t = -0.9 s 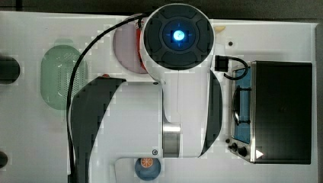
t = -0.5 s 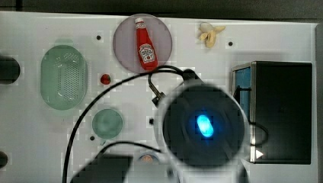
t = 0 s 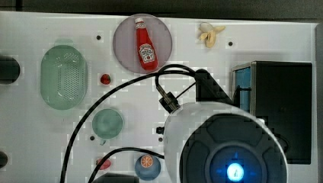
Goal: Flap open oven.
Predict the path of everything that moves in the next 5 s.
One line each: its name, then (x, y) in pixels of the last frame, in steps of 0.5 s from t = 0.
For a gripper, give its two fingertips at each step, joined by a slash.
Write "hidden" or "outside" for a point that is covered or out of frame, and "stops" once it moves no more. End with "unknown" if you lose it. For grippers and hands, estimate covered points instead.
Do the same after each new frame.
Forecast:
blue oven door with black handle: (242, 105) (242, 105) (242, 105) (242, 105) (242, 105) (242, 105) (240, 105) (233, 105) (225, 105) (219, 104) (214, 104)
gripper: (191, 131)/(177, 112) (196, 125)/(189, 116) (237, 111)/(227, 105) (255, 112)/(246, 110) (258, 111)/(249, 110) (251, 112)/(243, 110) (250, 110)/(242, 110) (238, 106)/(231, 107) (220, 104)/(213, 105) (195, 108)/(190, 109) (191, 101)/(185, 101)

